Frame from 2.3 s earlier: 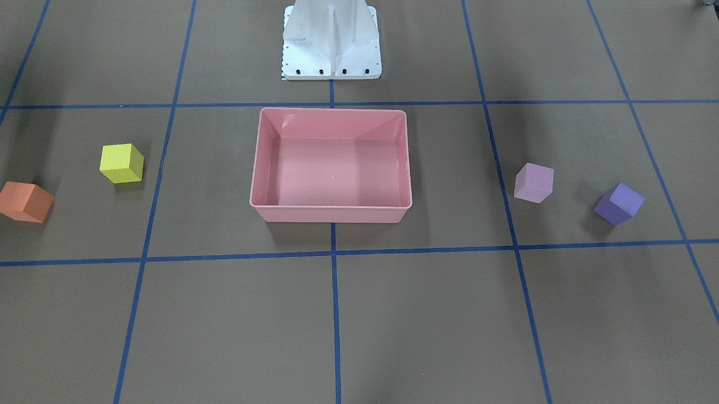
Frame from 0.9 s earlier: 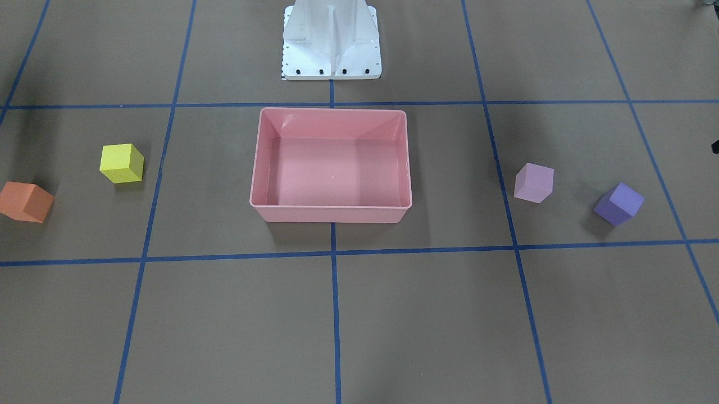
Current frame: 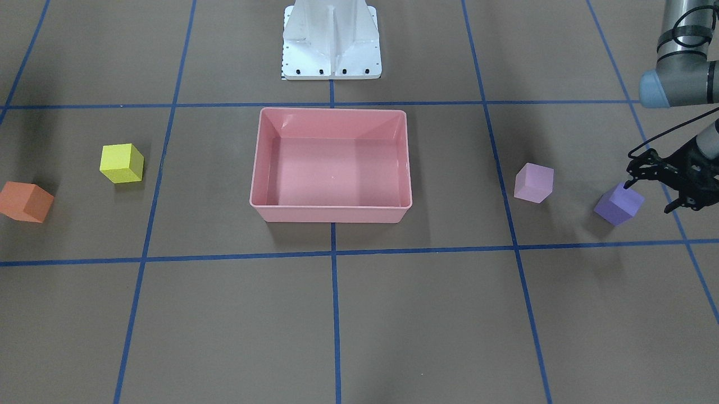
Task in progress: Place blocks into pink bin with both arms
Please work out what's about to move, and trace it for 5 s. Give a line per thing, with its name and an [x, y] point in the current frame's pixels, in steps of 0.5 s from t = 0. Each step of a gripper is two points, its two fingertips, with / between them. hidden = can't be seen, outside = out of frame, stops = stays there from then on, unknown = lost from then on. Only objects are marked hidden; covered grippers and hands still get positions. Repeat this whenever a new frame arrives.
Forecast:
purple block: [619, 204] [616, 205] [613, 205] [601, 201] [571, 189] [451, 175] [385, 165] [341, 157] stops
robot's left gripper: [665, 210]/[628, 187] [650, 211]/[614, 188] [643, 214]/[610, 193] [622, 208]/[603, 195] [590, 191]/[567, 180] [458, 174]/[436, 166] [375, 148]/[354, 141] [385, 145]/[345, 131] [512, 167]/[473, 147] [647, 183]/[605, 160] [664, 186]/[622, 163]
robot's right gripper: outside outside outside outside outside outside outside [14, 175]/outside [20, 194]/outside [29, 209]/outside [36, 204]/outside

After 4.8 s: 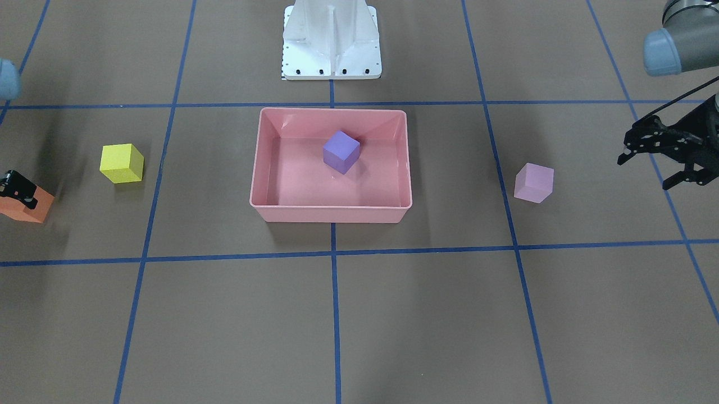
orange block: [26, 202] [49, 202] [71, 201] [121, 197] [213, 188] [263, 181] [292, 177] [290, 179] stops
robot's left gripper: [662, 186]/[620, 163] [664, 186]/[622, 163] [664, 186]/[622, 163] [663, 187]/[621, 164] [663, 190]/[622, 169] [663, 194]/[623, 173] [648, 194]/[608, 176] [619, 184]/[581, 170] [576, 177]/[539, 169] [560, 175]/[524, 168] [554, 177]/[521, 171]
robot's right gripper: [33, 206]/outside [43, 202]/[2, 202] [62, 200]/[35, 201] [128, 200]/[100, 198] [237, 183]/[211, 178] [299, 161]/[274, 156] [307, 160]/[267, 151] [277, 169]/[233, 162] [208, 185]/[158, 183] [160, 190]/[106, 192] [132, 192]/[77, 195]

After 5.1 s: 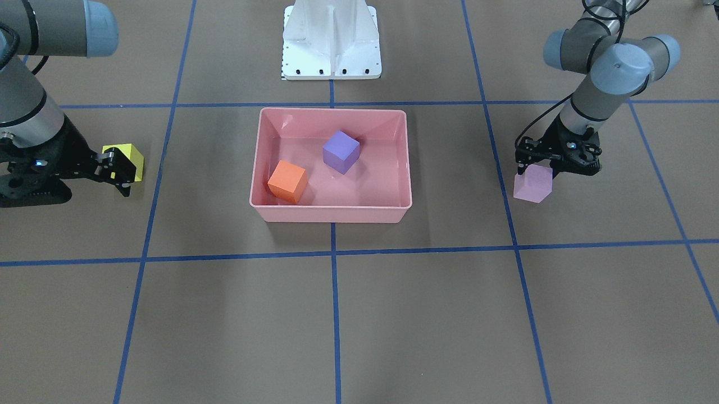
light pink block: [534, 183] [499, 166] [458, 149] [383, 140] [369, 181] [365, 192] stops
yellow block: [121, 163] [121, 163] [121, 163] [121, 163] [121, 163] [121, 163] [121, 163] [121, 163] [121, 163] [136, 155] [164, 149]
robot's left gripper: [551, 177]/[520, 172] [528, 167]/[507, 163] [474, 139]/[449, 136] [398, 128]/[371, 125] [406, 130]/[361, 122] [505, 160]/[459, 146] [571, 171]/[525, 154] stops
robot's right gripper: [126, 192]/[71, 196] [85, 191]/[28, 198] [65, 191]/[12, 199] [67, 190]/[15, 197] [82, 181]/[31, 188] [107, 159]/[61, 167] [129, 156]/[86, 162] [138, 155]/[96, 160] [141, 163]/[103, 169] [145, 157]/[118, 162] [187, 144]/[156, 145]

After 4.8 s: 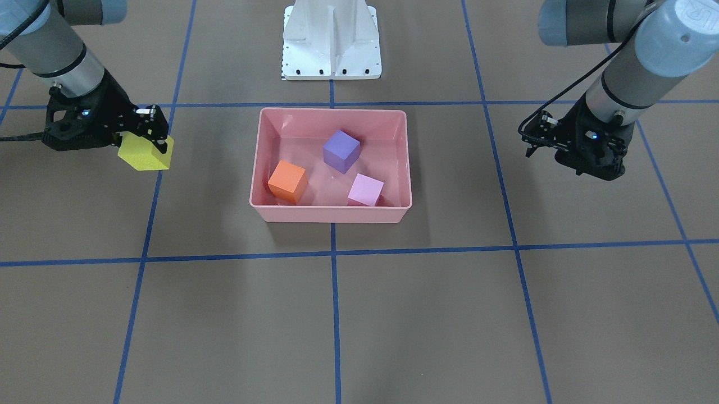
yellow block: [146, 150] [194, 147] [242, 144] [288, 142] stops
robot's left gripper: [575, 171]/[530, 154] [575, 172]/[530, 156] [575, 173]/[530, 156] [575, 173]/[530, 157] [587, 172]/[541, 158] [668, 171]/[616, 158] outside outside outside stops
robot's right gripper: [163, 151]/[133, 153] [234, 134]/[205, 133] [280, 120]/[253, 118] [291, 116]/[248, 114] [237, 140]/[189, 137] [92, 167]/[32, 173] outside outside outside outside outside

